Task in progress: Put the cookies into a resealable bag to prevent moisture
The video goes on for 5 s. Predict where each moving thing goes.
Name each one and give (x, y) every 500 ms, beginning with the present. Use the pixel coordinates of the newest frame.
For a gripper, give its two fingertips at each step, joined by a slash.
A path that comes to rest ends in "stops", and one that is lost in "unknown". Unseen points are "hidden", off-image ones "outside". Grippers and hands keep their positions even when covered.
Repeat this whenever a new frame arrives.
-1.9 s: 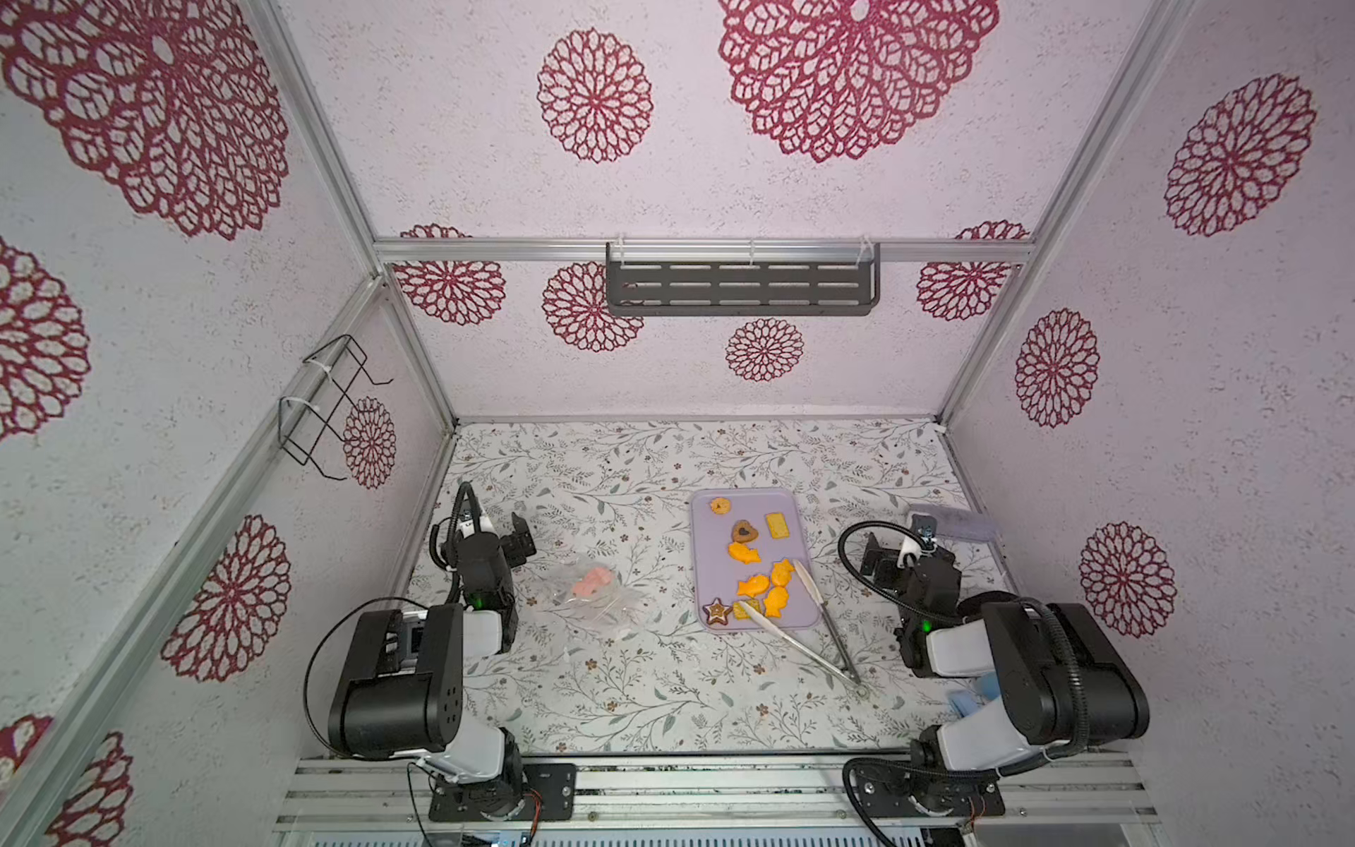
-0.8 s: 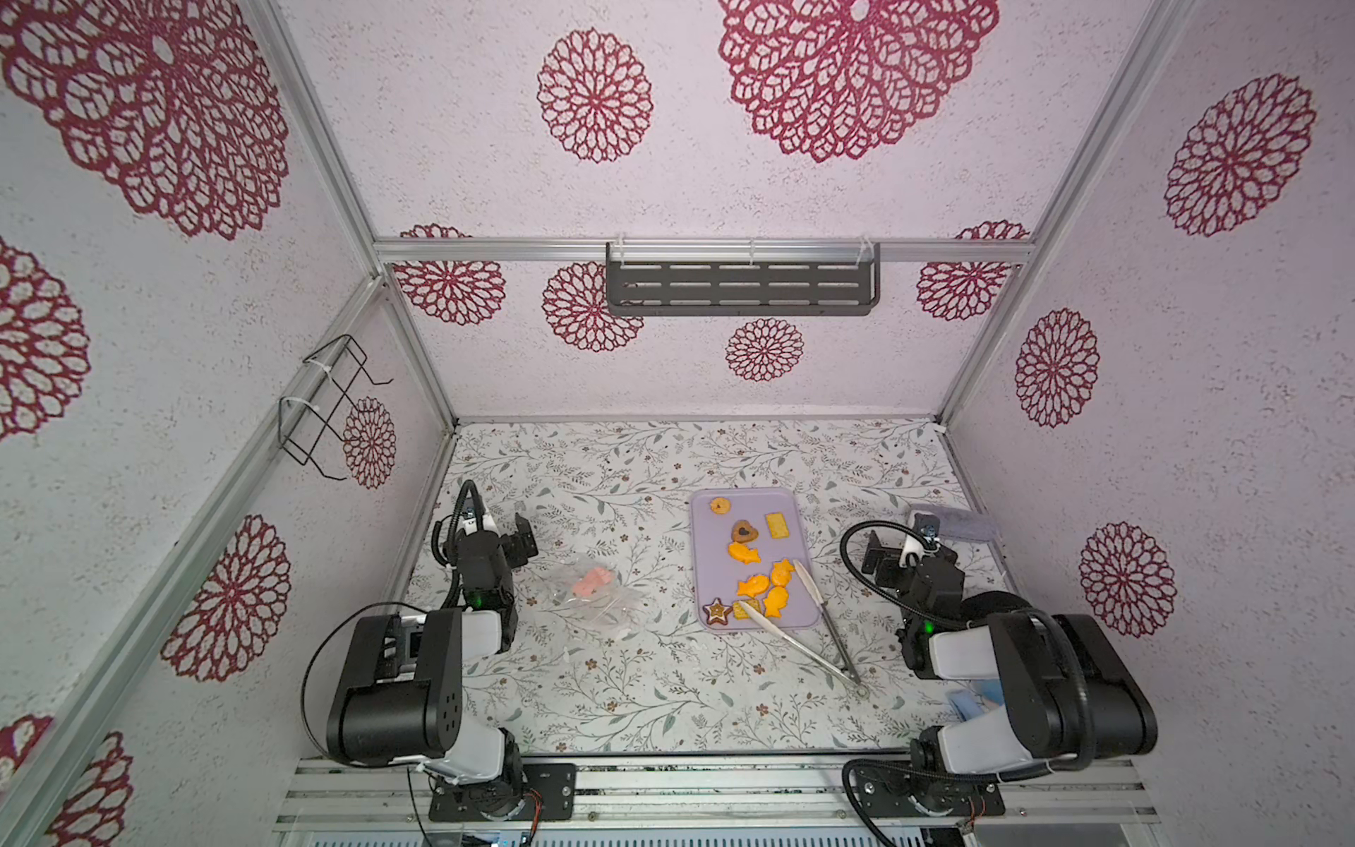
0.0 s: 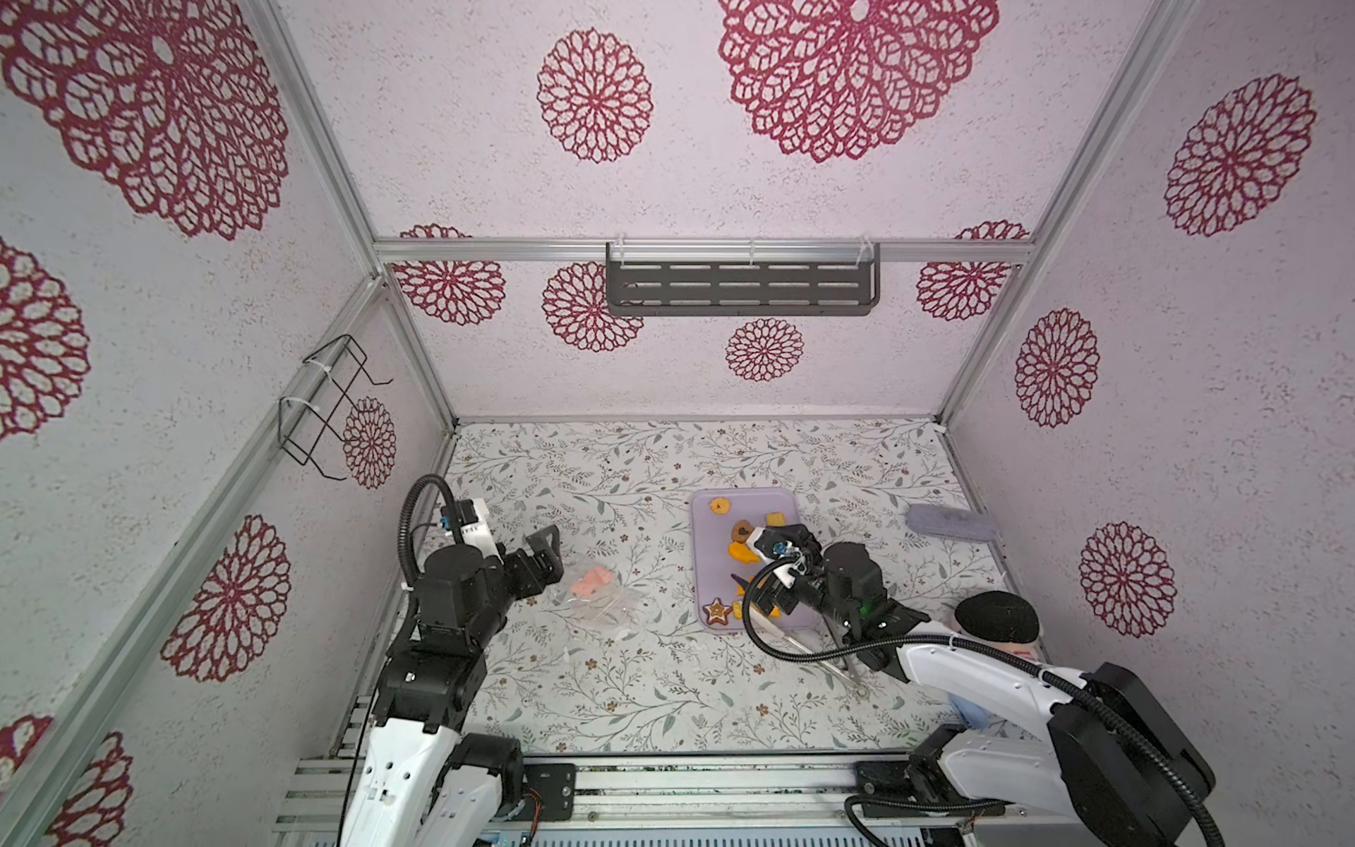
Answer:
clear resealable bag: (597, 591) hidden hidden hidden hidden hidden (616, 576) (616, 576) (629, 567) (616, 558) (599, 550)
robot's left gripper: (505, 546)/(556, 528) (572, 630)/(630, 627) (579, 619)/(627, 621) (582, 616)/(616, 621) (599, 598)/(600, 598) (593, 577)/(595, 577) (600, 566)/(602, 566) (601, 565)/(603, 566) (610, 551)/(612, 551) (611, 549)/(613, 549) (575, 542)/(577, 542)
robot's right gripper: (735, 574)/(768, 529) (757, 565)/(802, 530) (780, 563)/(832, 534) (781, 565)/(832, 536) (790, 577)/(842, 553) (740, 573)/(778, 566) (660, 552)/(684, 554) (641, 542)/(659, 544) (642, 558)/(645, 558) (649, 568)/(663, 568) (743, 560)/(790, 549)

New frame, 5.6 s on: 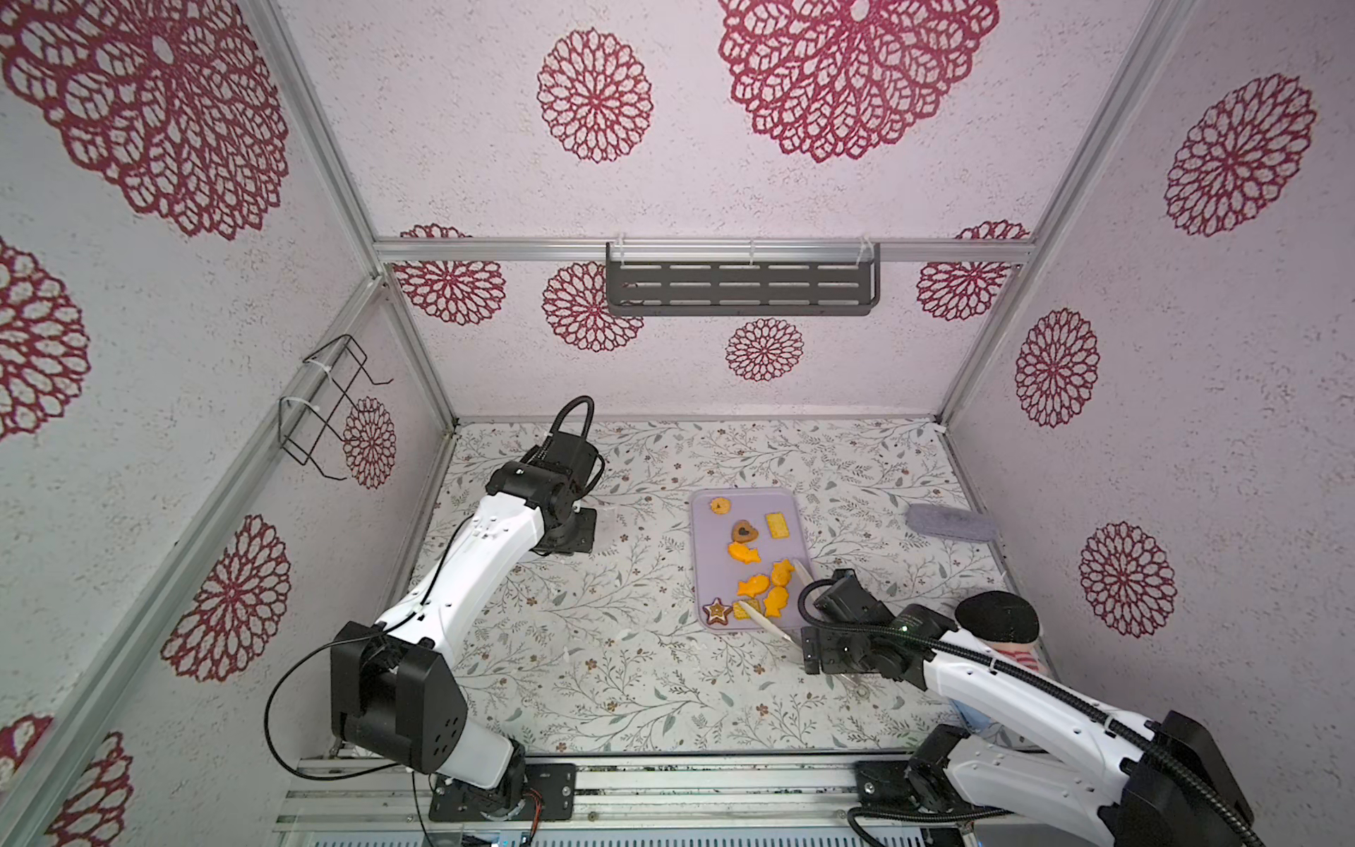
metal tongs with white tips: (811, 631) (802, 629) (792, 627) (792, 623) (798, 601) (779, 555) stops
robot's right gripper: (808, 651)/(865, 649) (790, 651)/(844, 646) (780, 649)/(823, 641) (778, 645)/(812, 637) (785, 623)/(815, 617) (777, 571)/(805, 565) (770, 577)/(793, 570) (779, 584)/(803, 575) (767, 581)/(789, 569) stops

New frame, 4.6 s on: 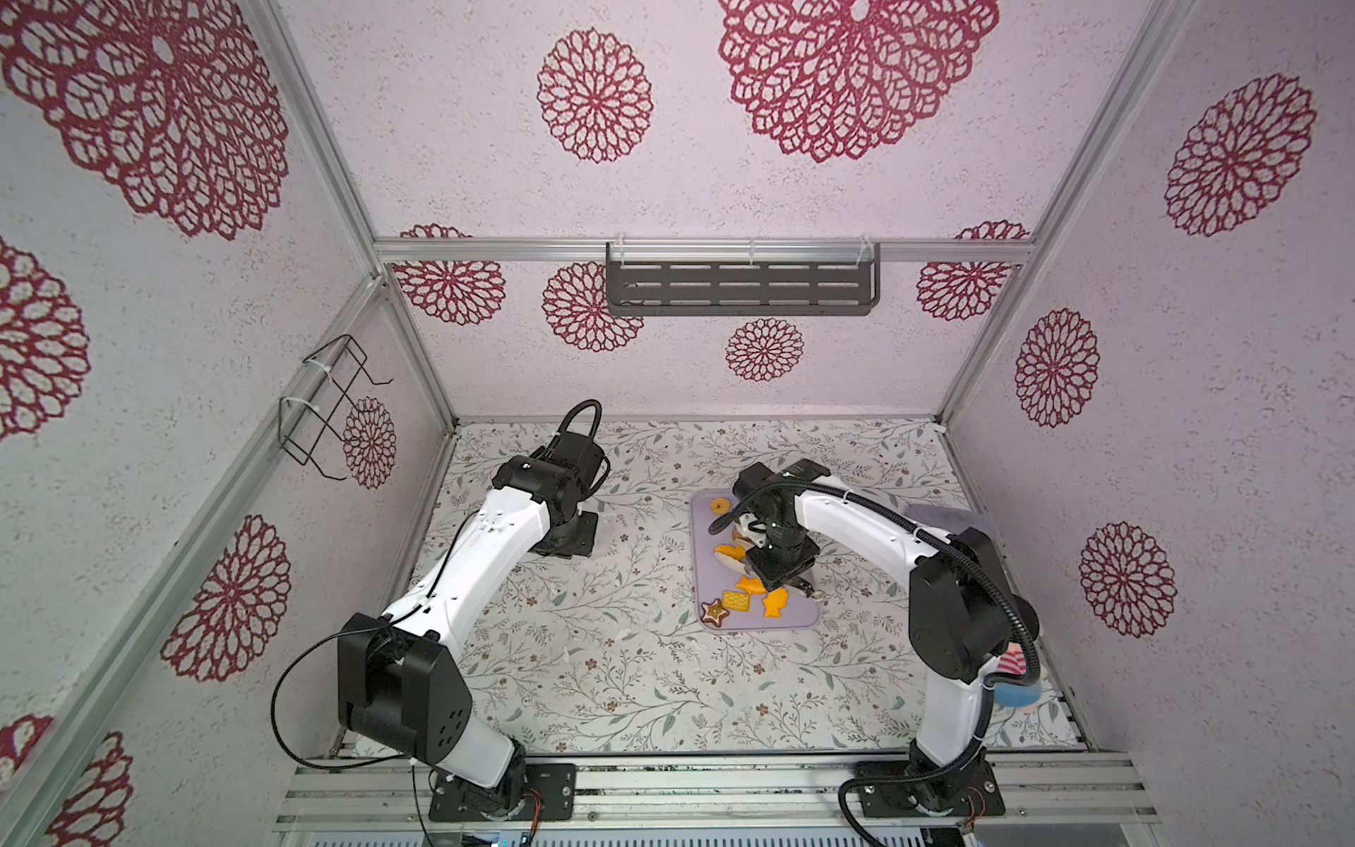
clear resealable bag: (589, 544) (592, 544) (601, 542) (608, 540) (615, 538) (626, 534) (631, 534) (625, 539) (617, 544) stops
metal tongs with white tips: (766, 567) (764, 559) (715, 555) (687, 548) (681, 550) (681, 544) (686, 548) (703, 525) (734, 515) (768, 519) (758, 520)
orange fish-shaped cookie: (733, 553) (726, 538) (665, 523) (630, 506) (627, 502) (631, 498) (634, 512) (627, 540) (619, 560) stops
robot's left gripper: (562, 548)/(564, 548) (568, 546)/(570, 546) (578, 543)/(580, 544) (588, 542)/(590, 542) (602, 544)/(604, 544) (619, 538)/(621, 538) (624, 536)/(626, 536) (622, 536)/(624, 536) (605, 546)/(607, 546) stops
robot's right gripper: (769, 589)/(787, 577) (773, 578)/(791, 567) (720, 579)/(735, 568) (689, 565)/(702, 557) (685, 567)/(697, 564) (678, 559)/(688, 558) (683, 572)/(695, 571) (694, 548)/(708, 547) (765, 539)/(786, 534) (774, 535)/(795, 524) (754, 537)/(774, 524)

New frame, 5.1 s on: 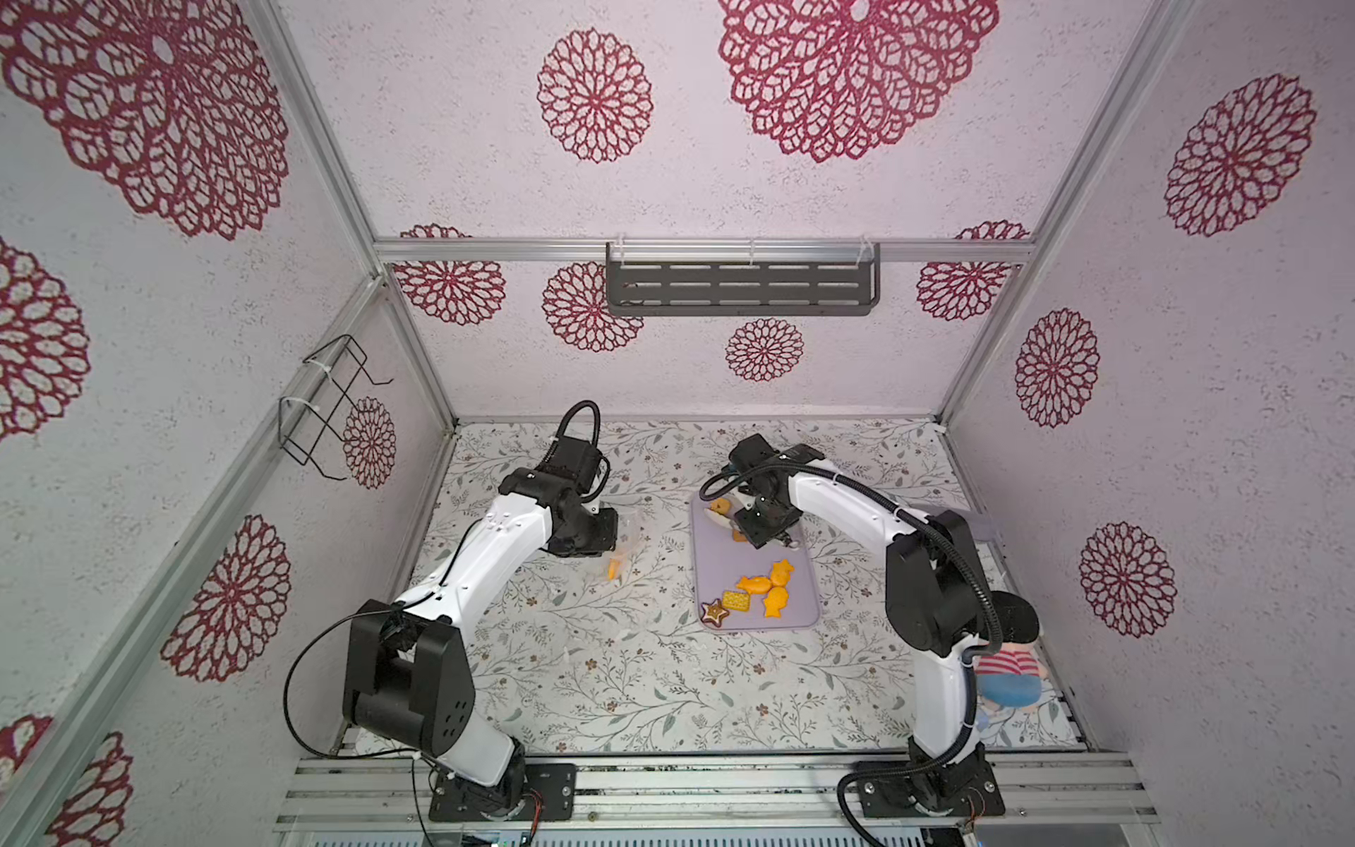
metal tongs with white tips: (754, 521) (754, 519) (727, 525) (689, 541) (697, 529) (743, 526) (775, 544) (774, 549) (759, 547) (728, 534) (692, 546)
small round yellow cookie: (720, 506) (723, 498) (685, 499) (636, 515) (620, 544) (611, 569) stops
brown heart-shaped cookie: (743, 531) (743, 531) (743, 531) hidden hidden hidden (744, 532) (745, 535) (725, 526) (680, 504) (641, 519)
robot's right gripper: (752, 539)/(772, 526) (754, 535)/(769, 525) (729, 535)/(743, 524) (694, 562)/(706, 551) (683, 562)/(701, 547) (764, 527)/(787, 517) (778, 563)/(801, 549) (774, 571)/(797, 558) (779, 572)/(797, 562) (749, 552)/(766, 540) (690, 568)/(704, 554)

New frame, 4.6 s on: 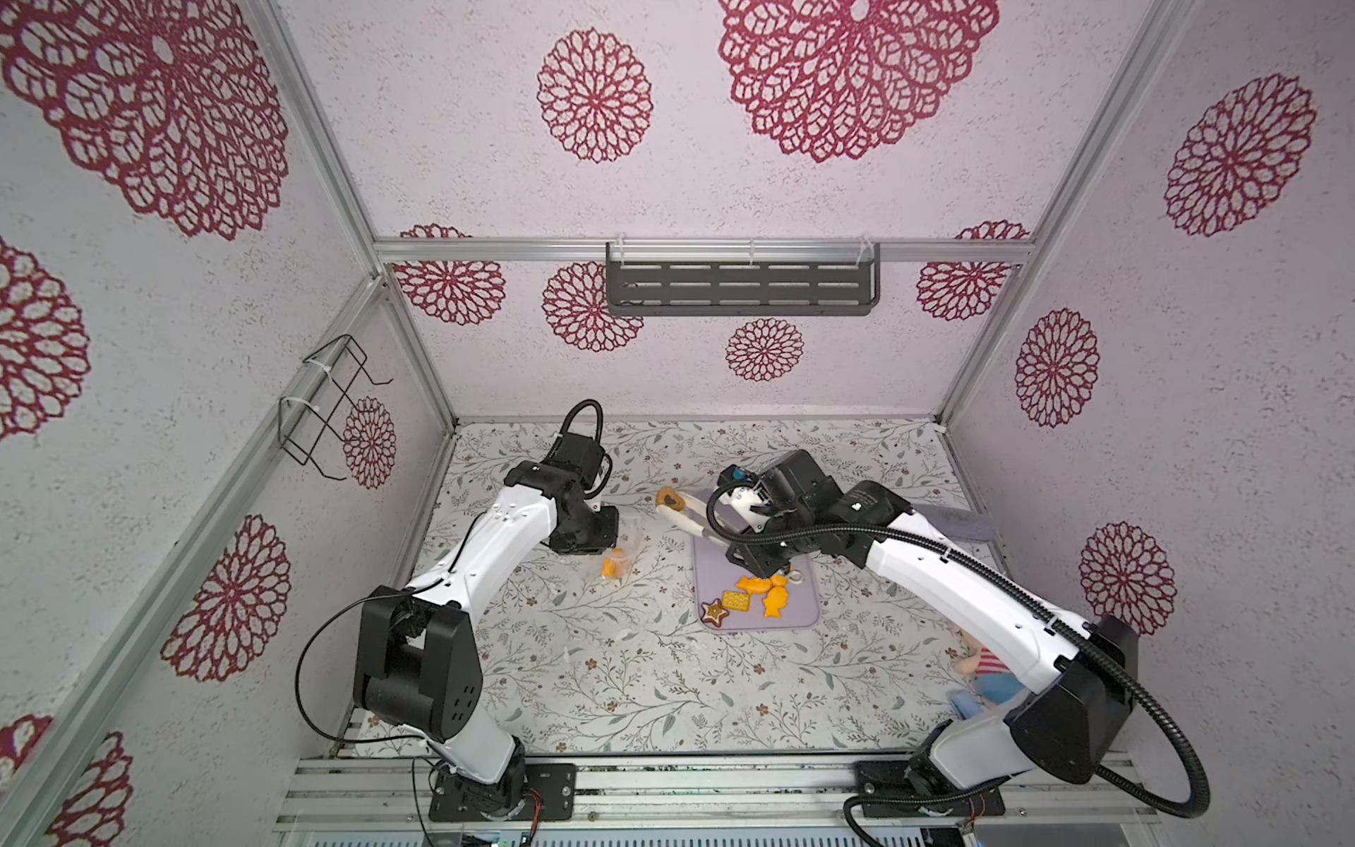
clear resealable bag: (614, 551) (614, 551) (614, 551) (614, 551) (614, 551) (621, 555) (651, 563) (666, 562) stops
metal tongs with white tips: (722, 531) (685, 550) (720, 517) (772, 532) (800, 541) (800, 542) (789, 543) (749, 565) (735, 572) (768, 560) (807, 580)
orange fish-shaped cookie: (612, 565) (610, 567) (608, 567) (608, 566) (608, 565) (613, 570) (643, 579) (658, 581) stops
small round yellow cookie: (610, 567) (608, 569) (606, 570) (606, 568) (606, 567) (611, 573) (641, 583) (656, 585) stops
brown heart-shaped cookie: (671, 500) (634, 524) (612, 563) (612, 563) (612, 563) (619, 566) (649, 575) (663, 578) stops
rectangular yellow cracker: hidden hidden hidden hidden (777, 525) (778, 524) (748, 509) (695, 525) (678, 557) stops
robot's left gripper: (603, 547)/(605, 547) (604, 547)/(606, 547) (604, 545)/(606, 545) (605, 544)/(606, 544) (604, 544)/(606, 544) (608, 547)/(610, 547) (643, 559)/(645, 559) (662, 558)/(664, 558) stops
robot's right gripper: (730, 557)/(746, 543) (688, 570)/(703, 554) (725, 539)/(745, 525) (796, 550)/(822, 542) (800, 561)/(825, 553) (802, 564)/(821, 558) (799, 555)/(818, 549) (754, 594)/(768, 586) (739, 598)/(755, 591) (756, 578)/(772, 573) (819, 612)/(844, 608)

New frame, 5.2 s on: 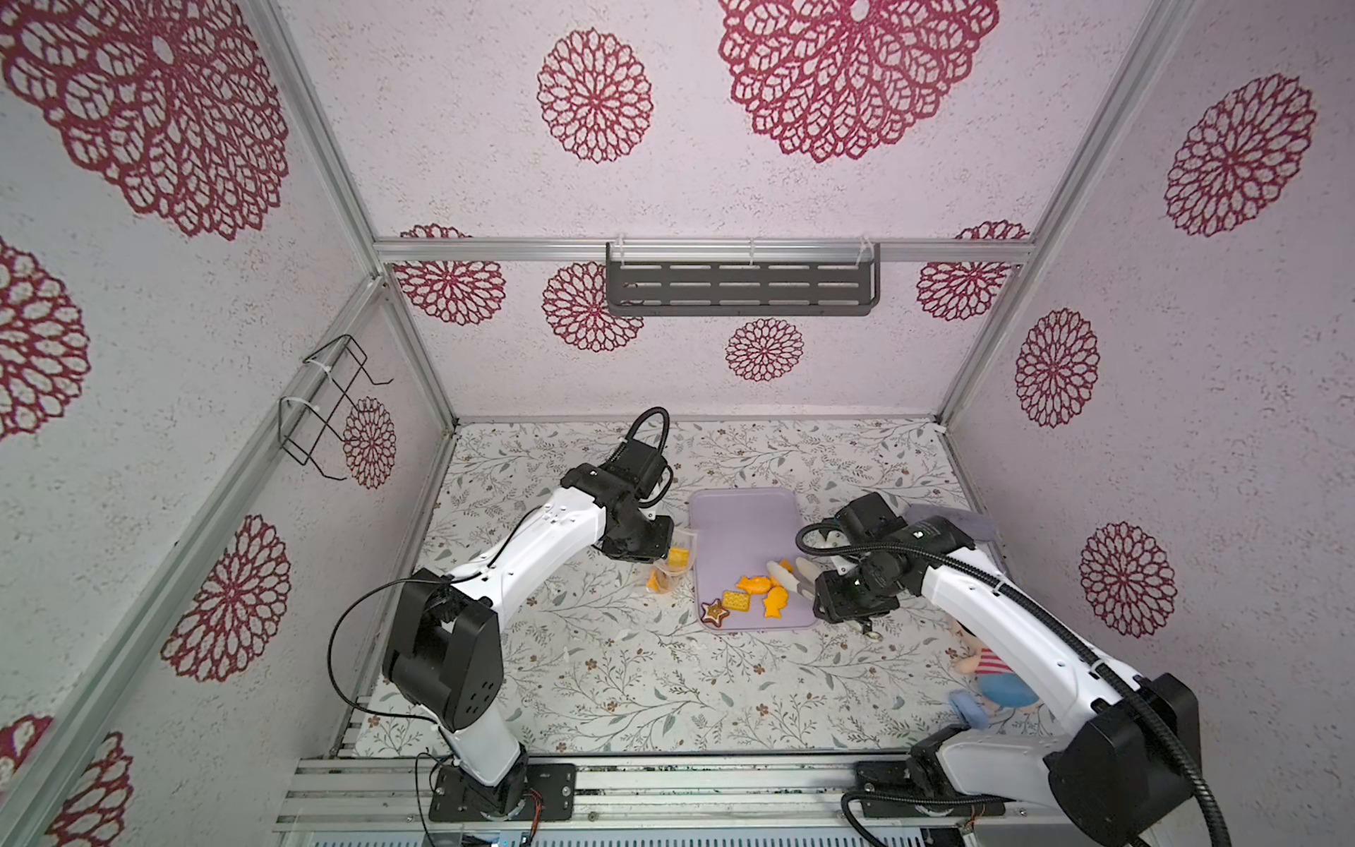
metal tongs with white tips: (819, 593) (815, 591) (808, 591) (798, 584) (796, 569) (790, 553) (751, 546) (732, 554) (764, 541) (817, 590) (807, 616)
orange fish-shaped cookie: (781, 572) (783, 570) (779, 568) (770, 562) (766, 545) (756, 526) (702, 521) (677, 541) (673, 553) stops
robot's right gripper: (816, 613)/(842, 609) (813, 614)/(839, 611) (807, 614)/(831, 612) (794, 609)/(819, 604) (798, 603)/(820, 596) (790, 570)/(811, 564) (736, 576)/(751, 570) (726, 573)/(742, 569) (763, 557)/(783, 556) (812, 616)/(841, 612) (806, 641)/(836, 634)

